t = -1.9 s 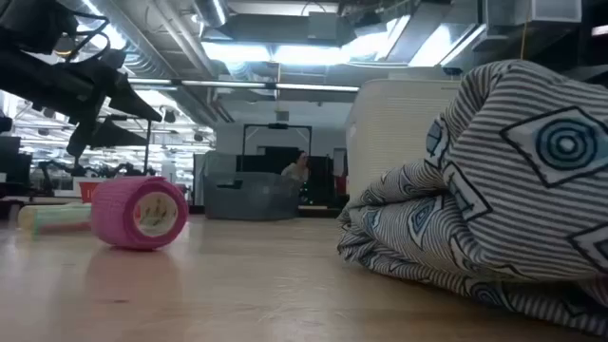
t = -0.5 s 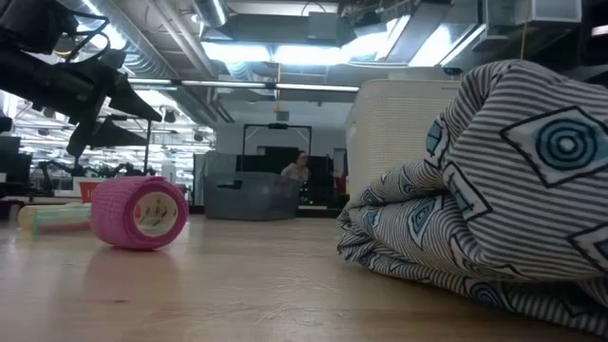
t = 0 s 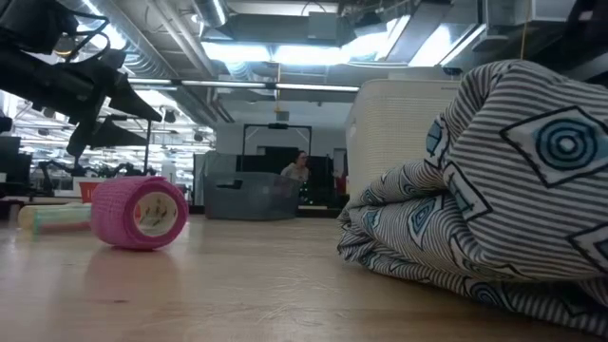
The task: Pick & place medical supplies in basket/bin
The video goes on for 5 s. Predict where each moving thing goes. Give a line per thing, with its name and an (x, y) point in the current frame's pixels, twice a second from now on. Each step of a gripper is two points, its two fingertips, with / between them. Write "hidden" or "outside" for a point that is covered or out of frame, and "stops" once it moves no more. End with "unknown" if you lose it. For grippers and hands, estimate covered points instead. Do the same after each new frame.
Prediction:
robot's left gripper: (141, 158)/(154, 140) (141, 159)/(154, 140) (152, 133)/(162, 112) (157, 113)/(165, 95) (151, 114)/(163, 98) (135, 119)/(151, 106) (148, 124)/(160, 117) (155, 86)/(160, 79) (154, 85)/(159, 77) (164, 89)/(163, 80) (169, 124)/(164, 118)
robot's right gripper: outside outside outside outside outside outside outside outside outside/(504, 5) outside/(496, 19) (498, 11)/(495, 15)

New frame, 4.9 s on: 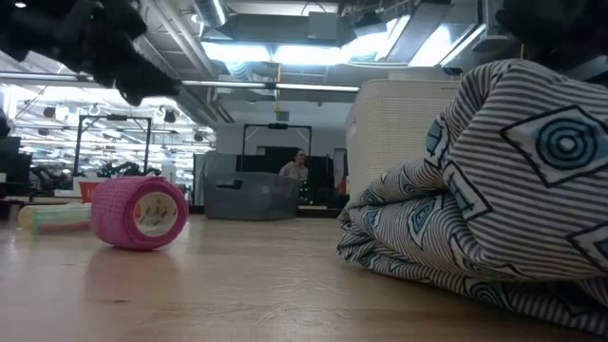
translucent green case: (67, 218) (67, 218) (67, 218) (67, 218) (67, 218) (67, 218) (67, 218) (116, 171) (135, 99) (134, 81) (131, 83)
robot's left gripper: (173, 111)/(167, 103) (152, 162)/(149, 159) (128, 186)/(131, 173) (122, 217)/(125, 215) (100, 214)/(102, 217) (100, 227)/(102, 231) (99, 242)/(99, 247) (144, 183)/(145, 183) (153, 94)/(157, 94) (126, 90)/(131, 91) (134, 79)/(139, 78)
robot's right gripper: (503, 3)/(496, 14) (496, 12)/(491, 20) (497, 14)/(487, 32) (497, 17)/(487, 34) (497, 16)/(487, 35) (497, 21)/(486, 38) (497, 21)/(486, 38) (497, 21)/(486, 38) (497, 21)/(486, 38) (497, 21)/(486, 39) (493, 25)/(483, 41)

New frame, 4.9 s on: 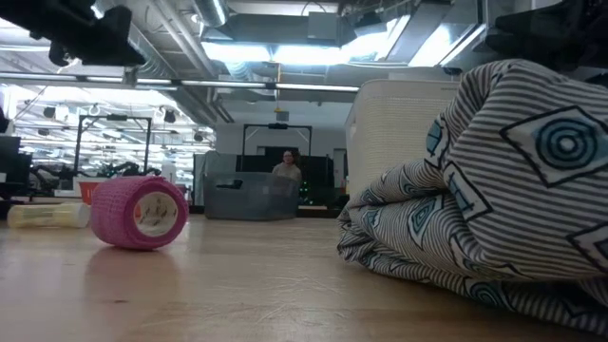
translucent green case: (130, 77) (135, 106) (138, 136) (131, 166) (127, 168) hidden hidden hidden hidden hidden hidden
robot's left gripper: (135, 74)/(140, 73) (136, 105)/(141, 105) (140, 136)/(145, 136) (137, 158)/(143, 159) (130, 163)/(136, 165) (125, 162)/(142, 165) (159, 118)/(173, 116) (190, 40)/(193, 31) (186, 62)/(173, 42) (150, 131)/(136, 115) (89, 196)/(74, 186)

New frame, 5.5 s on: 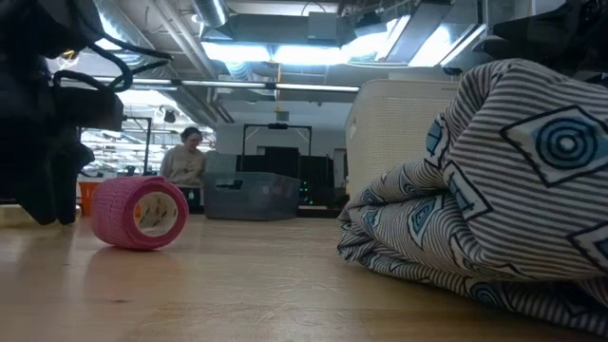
translucent yellow case: (34, 216) (36, 215) (36, 215) (34, 214) (35, 214) (73, 186) (140, 118) (135, 69) (132, 79) (136, 116) (137, 139)
clear tube with white cap: (49, 214) (47, 213) (47, 213) (45, 213) (43, 212) (41, 212) (36, 212) stops
robot's left gripper: (67, 232)/(49, 232) (92, 176)/(84, 176) (61, 201)/(57, 205) (63, 219)/(61, 224) (60, 230)/(61, 234) (95, 211)/(95, 212) (164, 126)/(165, 126) (143, 66)/(145, 63) (139, 74)/(143, 73) (143, 116)/(149, 116) (135, 141)/(141, 141)

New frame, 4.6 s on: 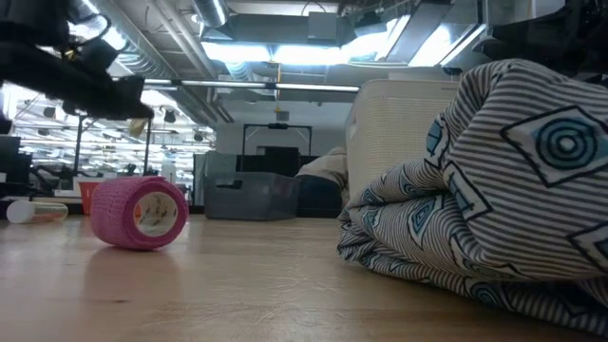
translucent yellow case: (138, 125) (137, 143) (139, 163) hidden hidden hidden hidden hidden hidden hidden hidden
robot's left gripper: (140, 126)/(146, 126) (137, 143)/(144, 142) (142, 163)/(148, 161) (138, 171)/(144, 170) (134, 172)/(150, 169) (159, 150)/(168, 142) (147, 157)/(156, 144) (114, 186)/(126, 175) (78, 176)/(91, 171) (68, 188)/(81, 185) (62, 196)/(74, 197)

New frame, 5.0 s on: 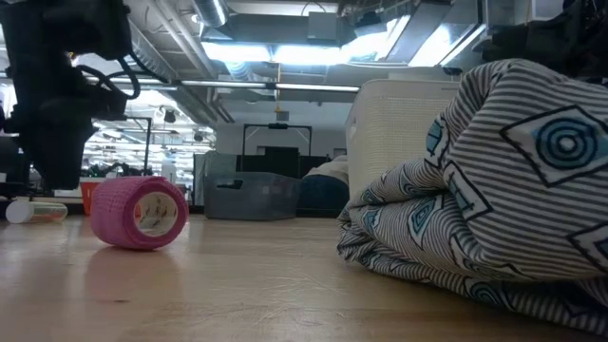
clear tube with white cap: (36, 212) (36, 212) (52, 210) (68, 209) (84, 162) (102, 86) (131, 63) (154, 110) (144, 142) (138, 169) (134, 175)
robot's left gripper: (62, 196)/(74, 197) (52, 209)/(64, 216) (55, 224)/(64, 232) (84, 225)/(87, 228) (152, 155)/(156, 155) (172, 48)/(175, 46) (165, 58)/(170, 57) (154, 115)/(159, 115) (143, 141)/(149, 141) (140, 169)/(145, 168) (138, 174)/(144, 174)

